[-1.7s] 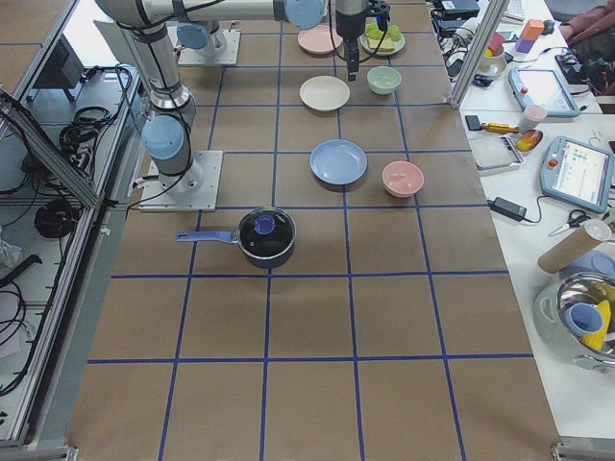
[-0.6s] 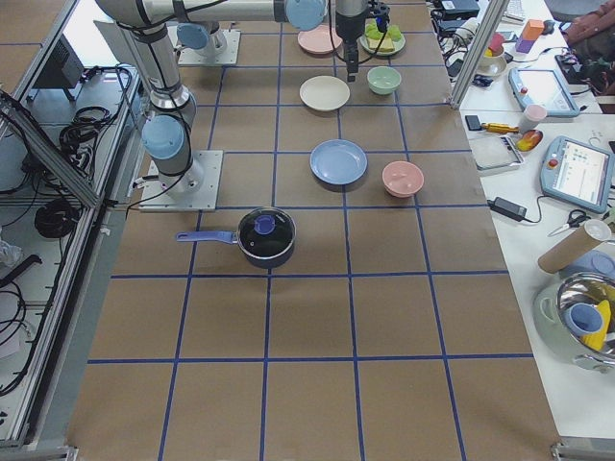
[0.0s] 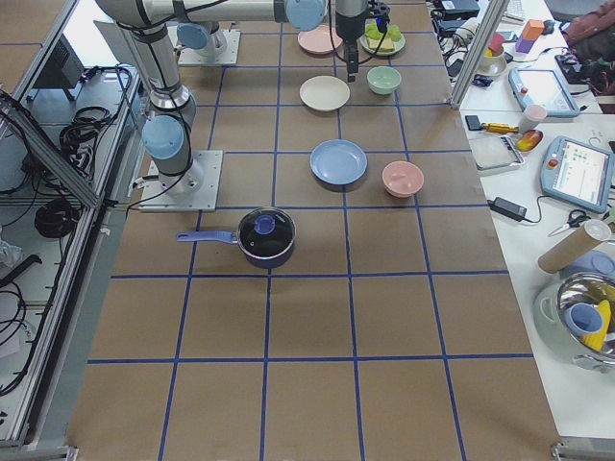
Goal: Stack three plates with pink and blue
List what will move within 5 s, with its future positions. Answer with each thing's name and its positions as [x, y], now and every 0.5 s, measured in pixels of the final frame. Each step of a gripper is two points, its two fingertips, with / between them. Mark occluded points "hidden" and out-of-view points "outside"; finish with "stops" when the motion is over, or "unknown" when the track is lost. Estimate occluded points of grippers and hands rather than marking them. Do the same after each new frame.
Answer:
right gripper: [352, 82]/[352, 76] [352, 82]/[352, 76] [352, 82]/[352, 76] [352, 82]/[352, 76] [352, 82]/[352, 76] [353, 83]/[353, 77] [350, 96]/[350, 90] [347, 110]/[347, 103] [345, 125]/[345, 118] [344, 150]/[344, 143] [343, 175]/[343, 168]

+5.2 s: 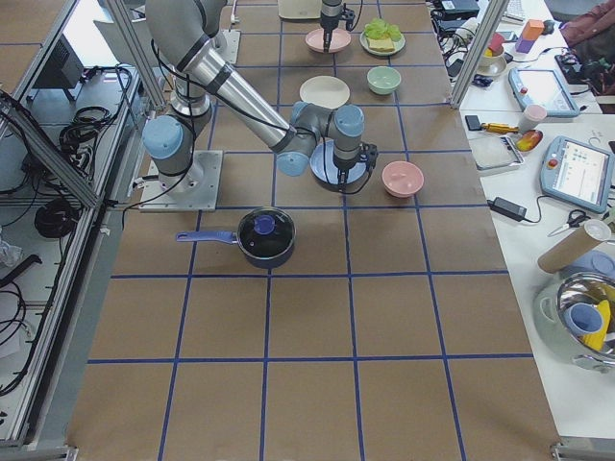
blue plate: [338, 161] [341, 161] [344, 160] [348, 158] [355, 152] [358, 147] [362, 131] [355, 117] [345, 104] [335, 91] [329, 88]
pink plate: [328, 39] [330, 51] [329, 65] [328, 78] [327, 87] [325, 92] stops
right gripper: [342, 186]/[342, 180] [344, 184]/[344, 179] [346, 181]/[346, 177] [349, 179]/[349, 175] [358, 173]/[358, 169] [361, 168]/[361, 165] [361, 151]/[361, 147] [352, 135]/[352, 132] [341, 120]/[341, 117] [330, 105]/[330, 102] [324, 101]/[324, 98]
left gripper: [326, 52]/[326, 49] [328, 64]/[328, 61] [327, 78]/[327, 76] [326, 92]/[326, 89] [325, 99]/[325, 96] [327, 89]/[327, 84] [334, 60]/[334, 54] outside outside outside outside

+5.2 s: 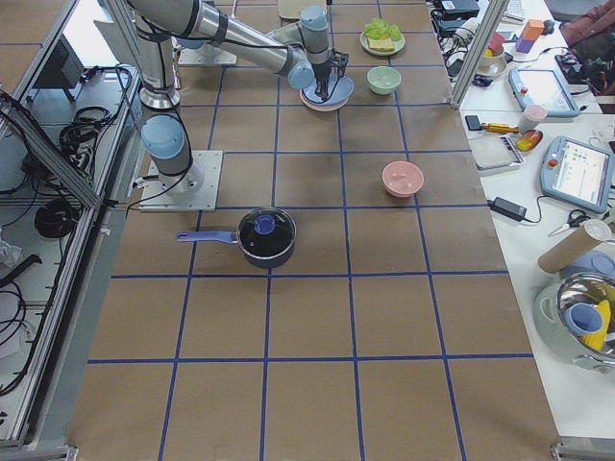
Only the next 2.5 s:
right gripper: [323, 102]/[323, 98] [342, 104]/[342, 97] [358, 95]/[358, 89] [365, 88]/[365, 82] [359, 83]/[359, 77] [355, 80]/[355, 74]

